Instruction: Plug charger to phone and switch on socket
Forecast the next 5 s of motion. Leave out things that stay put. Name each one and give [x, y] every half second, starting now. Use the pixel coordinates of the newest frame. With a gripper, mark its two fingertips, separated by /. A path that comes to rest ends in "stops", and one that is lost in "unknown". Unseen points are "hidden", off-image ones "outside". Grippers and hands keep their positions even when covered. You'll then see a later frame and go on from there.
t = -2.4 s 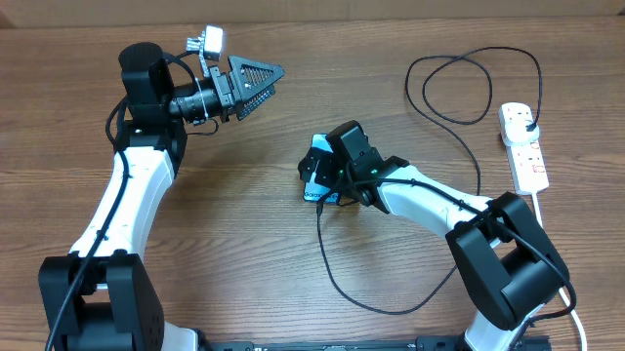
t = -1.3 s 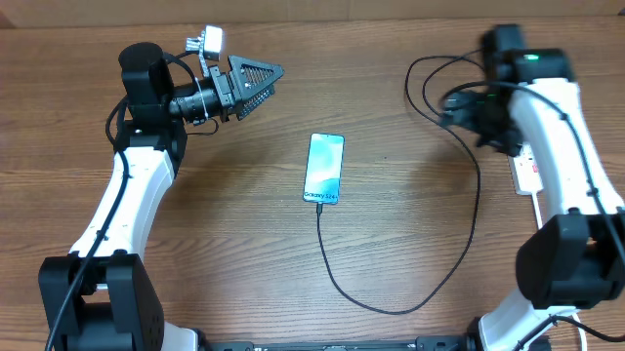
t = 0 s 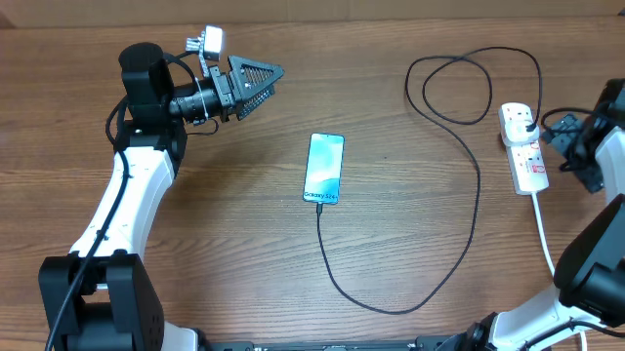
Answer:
robot's right gripper: [553, 143]/[588, 178] [544, 150]/[577, 183] [553, 144]/[590, 176] [542, 151]/[576, 181] [538, 147]/[570, 178] [533, 149]/[565, 180] [530, 151]/[562, 182] [542, 136]/[581, 166] [527, 138]/[567, 166] stops

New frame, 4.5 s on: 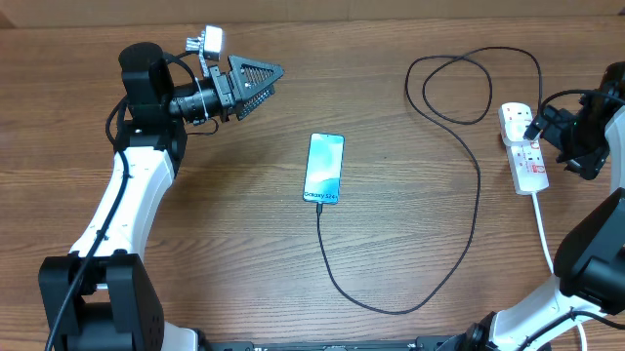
robot's left gripper: [272, 89]/[280, 71] [269, 85]/[278, 66] [232, 66]/[265, 50] [216, 83]/[265, 97] [217, 160]/[262, 172] [205, 200]/[250, 203] [187, 218]/[233, 215] [166, 207]/[218, 206] [160, 208]/[213, 205] stops

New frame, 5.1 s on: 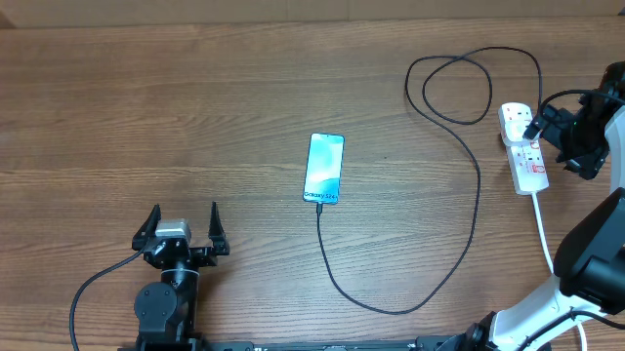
robot's right gripper: [526, 137]/[566, 165] [521, 103]/[569, 128] [459, 103]/[514, 113] [438, 173]/[488, 181] [425, 192]/[470, 195] [412, 217]/[454, 210] [417, 214]/[462, 203] [427, 206]/[476, 191] stops

